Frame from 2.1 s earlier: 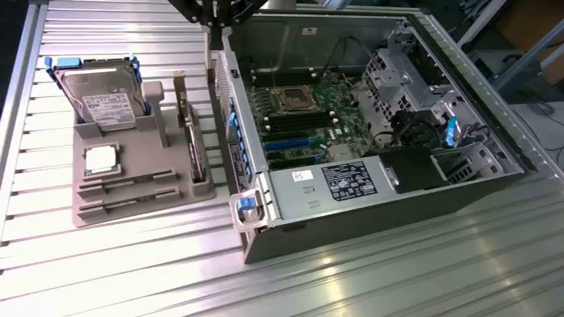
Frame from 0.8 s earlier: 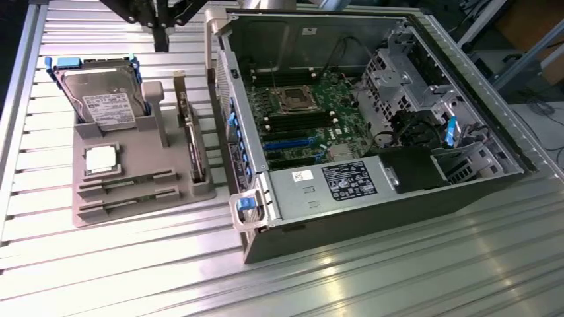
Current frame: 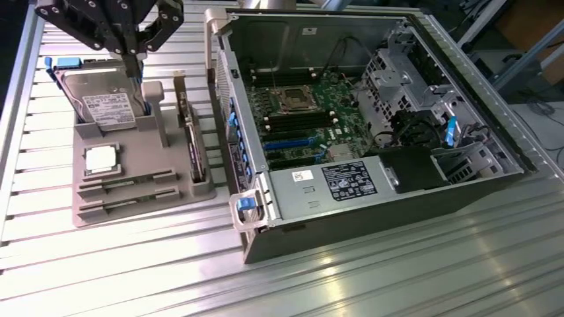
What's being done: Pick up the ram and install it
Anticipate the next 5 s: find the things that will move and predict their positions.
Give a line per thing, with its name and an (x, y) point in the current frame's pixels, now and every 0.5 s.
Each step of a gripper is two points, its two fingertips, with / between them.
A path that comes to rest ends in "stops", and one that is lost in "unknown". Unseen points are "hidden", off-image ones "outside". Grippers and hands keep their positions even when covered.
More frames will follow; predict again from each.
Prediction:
gripper: (136, 61)/(136, 61) (138, 93)/(138, 93) (138, 104)/(138, 104) (138, 104)/(138, 104) (137, 105)/(136, 105) (135, 105)/(134, 105) (132, 106)/(132, 106) (131, 107)/(131, 107) (129, 109)/(129, 109) (127, 111)/(127, 111) (126, 113)/(126, 114)

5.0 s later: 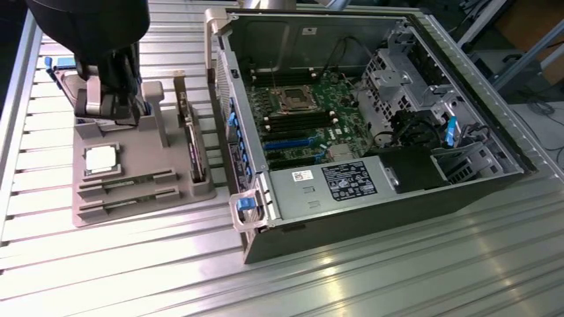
gripper: (126, 113)/(126, 114) (126, 115)/(126, 116) (125, 116)/(126, 117) (125, 107)/(126, 125) (125, 113)/(128, 132) (124, 120)/(126, 139) (122, 127)/(124, 146) (124, 144)/(126, 163) (128, 159)/(130, 178) (132, 166)/(134, 184) (135, 171)/(137, 189)

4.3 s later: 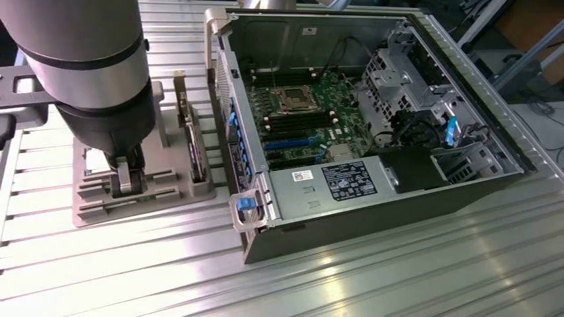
gripper: (131, 163)/(133, 181) (134, 169)/(136, 187) (136, 174)/(138, 191) (131, 178)/(133, 195) (127, 181)/(129, 197) (128, 184)/(129, 200) (128, 190)/(129, 193) stops

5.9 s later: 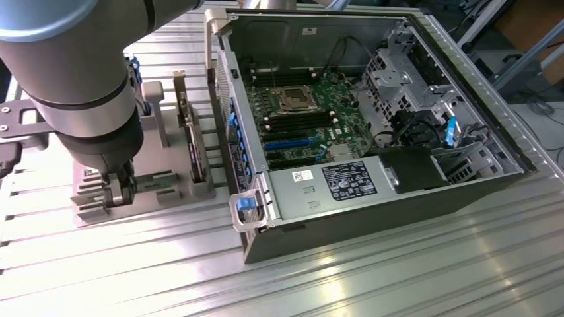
green RAM stick: (124, 190) (117, 181) (109, 171) (102, 161) (103, 153) (109, 145) (116, 137) (129, 129) (175, 125) (214, 122) (249, 119)
gripper: (124, 182)/(124, 183) (121, 176)/(121, 177) (115, 167)/(115, 168) (108, 153)/(108, 155) (99, 137)/(99, 138) (91, 124)/(91, 125) (91, 121)/(91, 123) (136, 118)/(136, 119) (178, 115)/(178, 116) (220, 112)/(220, 113) (252, 109)/(253, 111)

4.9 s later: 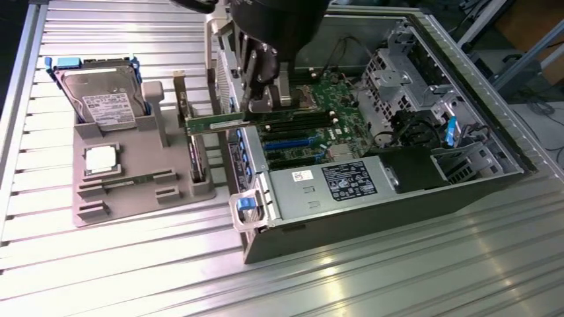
green RAM stick: (242, 120) (278, 116) (313, 113) (337, 110) (350, 104) (362, 90) (371, 84) (378, 83) (384, 83) (371, 87) (357, 91)
gripper: (247, 110)/(248, 111) (281, 107)/(282, 108) (316, 104)/(317, 106) (345, 101)/(345, 102) (360, 93)/(360, 94) (365, 78)/(366, 79) (388, 73)/(389, 74) (393, 73)/(394, 74) (392, 74)/(392, 75) (386, 80)/(386, 81) (376, 84)/(376, 85)

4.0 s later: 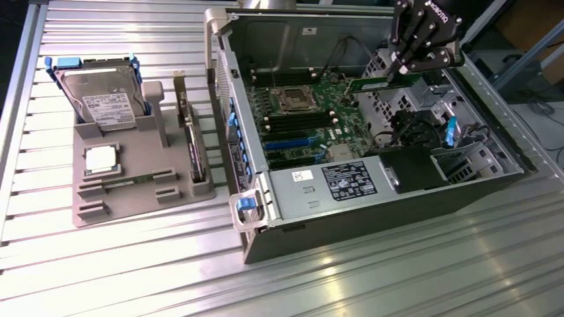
green RAM stick: (384, 83) (371, 87) (357, 91) (344, 95) (334, 98) (328, 100) (323, 102) (317, 106) (311, 112) (308, 115) (305, 118)
gripper: (392, 74)/(392, 75) (386, 80)/(386, 81) (376, 84)/(376, 85) (350, 86)/(350, 87) (338, 90)/(338, 91) (334, 90)/(334, 91) (329, 91)/(330, 92) (322, 95)/(322, 96) (315, 101)/(316, 102) (312, 105)/(312, 106) (310, 107)/(310, 108)

